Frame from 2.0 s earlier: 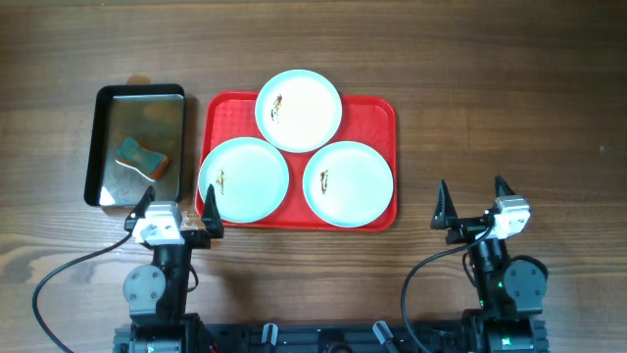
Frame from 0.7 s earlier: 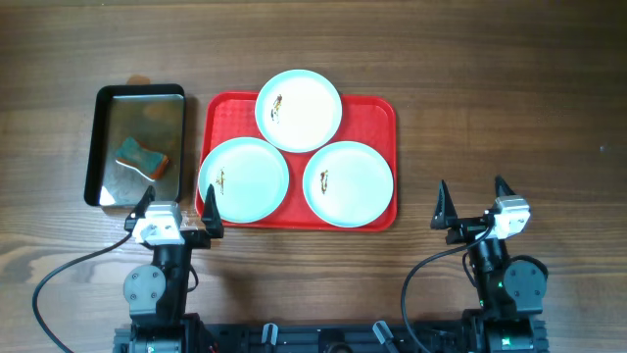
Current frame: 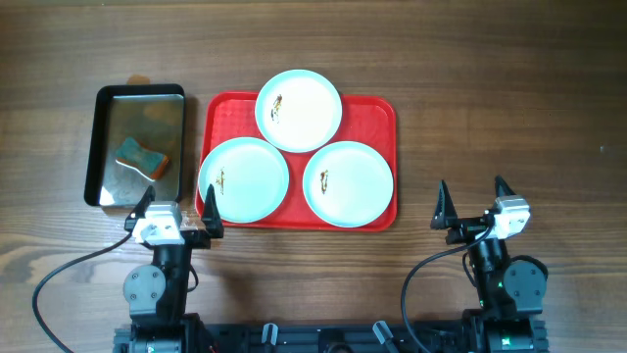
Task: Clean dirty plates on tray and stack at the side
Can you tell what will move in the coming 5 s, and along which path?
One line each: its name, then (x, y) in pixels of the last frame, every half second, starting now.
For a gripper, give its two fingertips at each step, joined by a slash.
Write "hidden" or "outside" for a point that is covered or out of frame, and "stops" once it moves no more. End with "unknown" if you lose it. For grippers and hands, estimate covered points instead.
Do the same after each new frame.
robot's left gripper: (155, 188)/(208, 187) (155, 188)/(208, 187) (155, 188)/(208, 187) (155, 188)/(208, 187) (156, 187)/(209, 188) (208, 181)/(240, 186) (108, 158)/(147, 127) (132, 171)/(155, 147) (133, 182)/(162, 153) (140, 179)/(155, 164) (131, 154)/(131, 154)

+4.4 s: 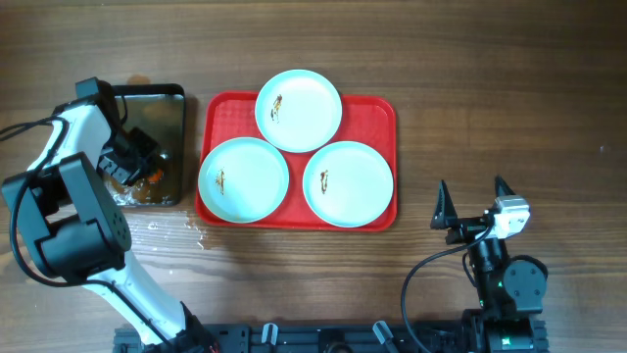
green and orange sponge: (144, 164) (145, 166) (146, 168) (146, 168) (121, 136) (83, 87) (68, 67) (106, 90) (176, 136) (247, 182) (245, 181)
robot's left gripper: (148, 175)/(148, 175) (123, 161)/(140, 146) (124, 185)/(152, 160) (131, 187)/(158, 163) (121, 133)/(121, 133) (112, 128)/(112, 128) (119, 115)/(120, 115) (111, 125)/(111, 125) (235, 152)/(236, 152) (230, 183)/(244, 178) (190, 193)/(236, 173)

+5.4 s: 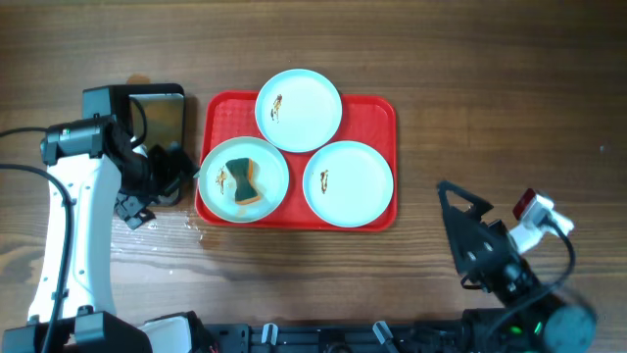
green and orange sponge: (243, 181) (243, 181) (243, 181) (245, 182) (250, 182) (250, 182) (244, 189) (255, 177) (234, 179) (242, 174) (262, 172)
robot's left gripper: (156, 210)/(196, 176) (158, 208)/(197, 175) (159, 206)/(198, 173) (183, 186)/(199, 174) (221, 192)/(242, 177) (234, 192)/(253, 182) (236, 197)/(236, 197) (255, 179)/(255, 179) (226, 186)/(226, 186) (230, 178)/(230, 178) (262, 175)/(262, 175)
robot's right gripper: (441, 204)/(440, 182) (298, 156)/(321, 150) (275, 162)/(292, 159) (289, 169)/(289, 169) stops

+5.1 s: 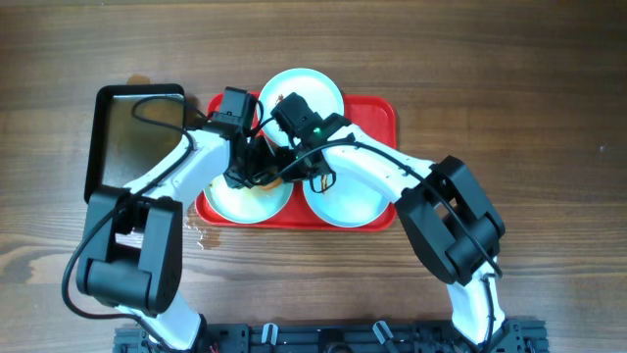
green and orange sponge: (265, 172) (245, 178) (224, 184) (203, 190) (194, 193) stops
light blue plate: (248, 180) (247, 180) (252, 170) (259, 156) (273, 156) (291, 163) (293, 162) (290, 158) (288, 154) (269, 142) (292, 128)
robot's left gripper: (263, 176)/(263, 176) (237, 185)/(237, 185) (203, 193)/(203, 193) (181, 183)/(181, 183) (189, 192)/(189, 192) stops
robot's right gripper: (290, 173)/(291, 173) (290, 175)/(290, 175) (288, 176)/(288, 176) (296, 170)/(296, 170) (314, 117)/(315, 117) (333, 120)/(369, 114) (325, 148)/(344, 141) (329, 156)/(337, 153) (338, 137)/(338, 136) (307, 125)/(307, 125) (302, 105)/(302, 105)

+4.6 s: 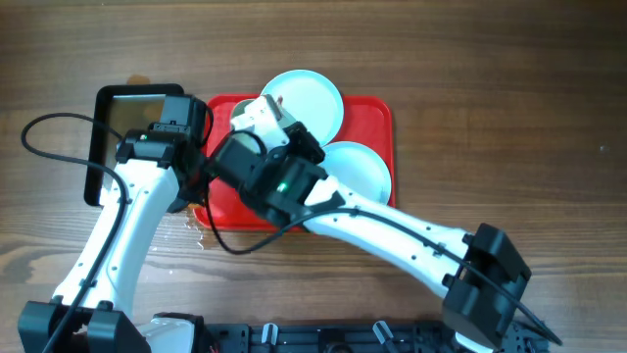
green and orange sponge: (196, 193) (196, 193) (196, 193) (196, 193) (197, 192) (200, 190) (219, 185) (250, 185) (282, 192) (288, 189) (285, 180)
light blue plate: (265, 139) (299, 125) (333, 111) (374, 105) (443, 132) stops
light blue plate: (346, 184) (346, 184) (346, 184) (346, 184) (346, 184) (346, 184) (312, 184) (293, 184) stops
light blue plate: (300, 111) (300, 111) (300, 111) (300, 111) (300, 111) (300, 111) (290, 105) (283, 100) stops
robot's left gripper: (190, 189)/(190, 189) (189, 188)/(189, 188) (189, 187)/(190, 187) (190, 188)/(190, 187) (191, 186)/(191, 186) (194, 186)/(195, 186) (201, 184)/(201, 184) (258, 174)/(258, 174) (281, 192)/(281, 192) (289, 182)/(289, 182) (270, 189)/(270, 189)
robot's right gripper: (301, 125)/(301, 125) (302, 105)/(303, 104) (300, 126)/(300, 126) (436, 111)/(436, 111) (442, 123)/(471, 147) (364, 161)/(397, 156) (350, 183)/(357, 181) (329, 187)/(329, 187) (337, 171)/(337, 171) stops

